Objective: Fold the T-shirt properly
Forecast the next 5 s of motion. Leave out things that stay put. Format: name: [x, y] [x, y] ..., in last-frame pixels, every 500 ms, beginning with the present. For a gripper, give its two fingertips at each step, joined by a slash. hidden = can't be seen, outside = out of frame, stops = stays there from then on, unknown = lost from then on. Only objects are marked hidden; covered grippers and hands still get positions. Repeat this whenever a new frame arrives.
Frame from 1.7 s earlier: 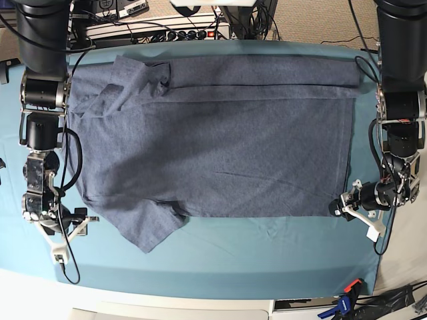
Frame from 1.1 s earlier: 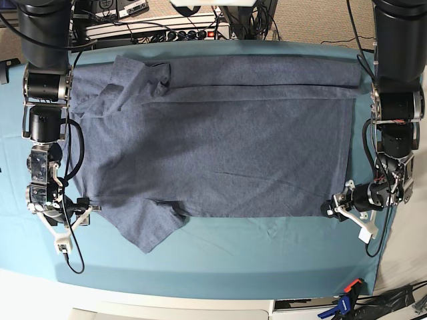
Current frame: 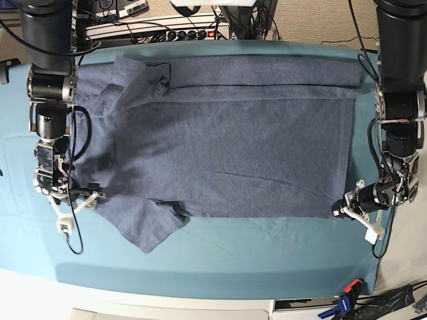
blue-gray T-shirt: [208, 140] [209, 140] [209, 140] [209, 140] [209, 140] [209, 138] [209, 134] [208, 127] [207, 125] [207, 121] [207, 118]
robot's left gripper: [337, 214]/[337, 214] [337, 214]/[337, 214] [337, 214]/[337, 214] [337, 214]/[337, 214] [329, 216]/[329, 216] [331, 214]/[331, 214] [331, 191]/[331, 192] [353, 186]/[353, 186] [348, 168]/[348, 168] [341, 150]/[341, 150] [357, 148]/[356, 148]
robot's right gripper: [95, 199]/[76, 197] [124, 205]/[104, 205] [112, 205]/[92, 206] [102, 202]/[101, 202] [104, 200]/[103, 201] [99, 181]/[99, 181] [99, 166]/[98, 166] [91, 161]/[90, 161] [92, 157]/[91, 157] [101, 152]/[101, 152] [85, 154]/[84, 154]

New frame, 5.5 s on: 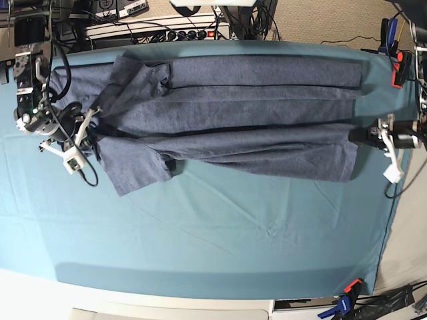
blue-gray T-shirt: [207, 116] [206, 112] [205, 109] [204, 108] [204, 107] [203, 105] stops
robot's left gripper: [353, 144]/[353, 143] [343, 123]/[342, 123] [356, 128]/[355, 128] [341, 103]/[340, 102] [332, 96]/[332, 96] [322, 83]/[321, 83] [339, 101]/[338, 100] [338, 90]/[337, 89] [337, 89]/[337, 89] [338, 89]/[338, 88] [338, 80]/[337, 80]
robot's right gripper: [90, 138]/[90, 139] [75, 128]/[74, 128] [68, 129]/[67, 129] [73, 119]/[72, 120] [74, 115]/[73, 115] [74, 114]/[73, 114] [85, 103]/[84, 104] [85, 95]/[84, 95] [71, 106]/[70, 106] [73, 101]/[72, 101] [70, 95]/[70, 96]

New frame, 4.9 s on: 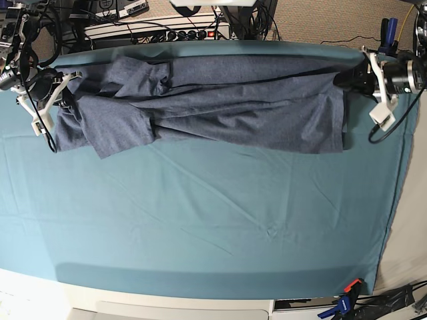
robot's left gripper: [338, 87]/[338, 86] [346, 85]/[338, 75] [355, 94]/[345, 85] [368, 132]/[356, 124] [360, 138]/[348, 134] [352, 125]/[343, 121] [352, 105]/[343, 102] [342, 110]/[334, 107] [340, 113]/[332, 110] [335, 112]/[327, 109] [327, 110]/[326, 110]
robot's right gripper: [70, 95]/[70, 95] [74, 94]/[65, 98] [66, 126]/[56, 130] [81, 133]/[70, 136] stops

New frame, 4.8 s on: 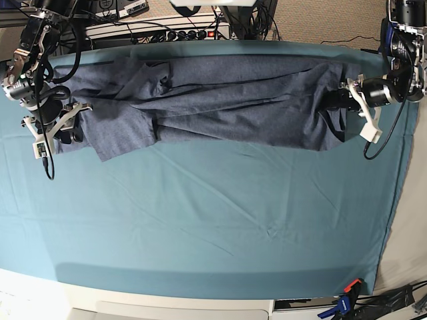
blue-gray T-shirt: [202, 102] [199, 103] [180, 102] [167, 102] [162, 103] [160, 103] stops
robot's left gripper: [327, 109]/[326, 109] [317, 118]/[316, 118] [280, 113]/[279, 112] [210, 98]/[209, 97] [197, 110]/[197, 109] [187, 111]/[181, 104] [167, 103]/[161, 95] [234, 129]/[233, 128] [224, 95]/[223, 95] [171, 82]/[170, 81] [180, 83]/[180, 83]
robot's right gripper: [82, 132]/[73, 134] [68, 132]/[58, 133] [41, 128]/[30, 128] [32, 126]/[22, 125] [35, 127]/[25, 126] [36, 128]/[25, 126] [36, 128]/[26, 126] [36, 128]/[26, 127] [36, 129]/[26, 127] [44, 131]/[34, 130] [29, 133]/[13, 128]

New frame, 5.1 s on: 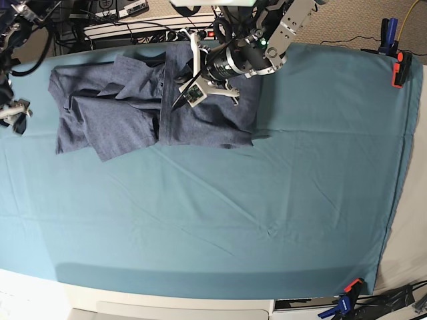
blue-gray T-shirt: [158, 101] [158, 101] [158, 101] [159, 101] [160, 101] [162, 101] [164, 101] [178, 100] [193, 100] [202, 99] [202, 99]
robot's left gripper: [181, 83]/[180, 82] [183, 81]/[182, 81] [183, 81]/[182, 81] [183, 81]/[182, 81] [183, 81]/[182, 81] [184, 80]/[183, 79] [184, 78]/[184, 77] [224, 74]/[224, 73] [280, 87]/[279, 87] [283, 88]/[282, 87] [283, 88]/[282, 87]
robot's right gripper: [26, 129]/[12, 123] [48, 105]/[40, 99] [73, 111]/[64, 107] [77, 110]/[69, 106] [77, 105]/[75, 105] [82, 111]/[82, 110] [83, 119]/[82, 119] [122, 93]/[121, 94] [176, 91]/[174, 93] [205, 90]/[203, 92] [201, 109]/[199, 110]

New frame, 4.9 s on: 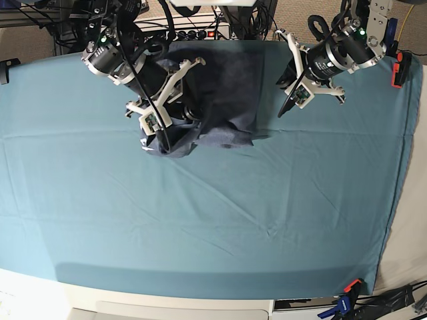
blue-gray T-shirt: [202, 99] [203, 100] [206, 101] [211, 101] stops
robot's left gripper: [283, 88]/[282, 87] [283, 88]/[282, 87] [283, 88]/[282, 87] [283, 88]/[282, 87] [283, 88]/[282, 88] [266, 82]/[266, 81] [261, 75]/[260, 74] [261, 75]/[260, 74] [261, 75]/[260, 74] [266, 78]/[266, 77] [303, 97]/[302, 97]
robot's right gripper: [202, 109]/[200, 110] [220, 99]/[218, 101] [234, 101]/[233, 102] [252, 90]/[249, 93] [265, 97]/[262, 101] [250, 110]/[246, 114] [214, 99]/[213, 99] [192, 87]/[192, 88] [219, 69]/[218, 70] [252, 63]/[251, 63] [211, 120]/[211, 120]

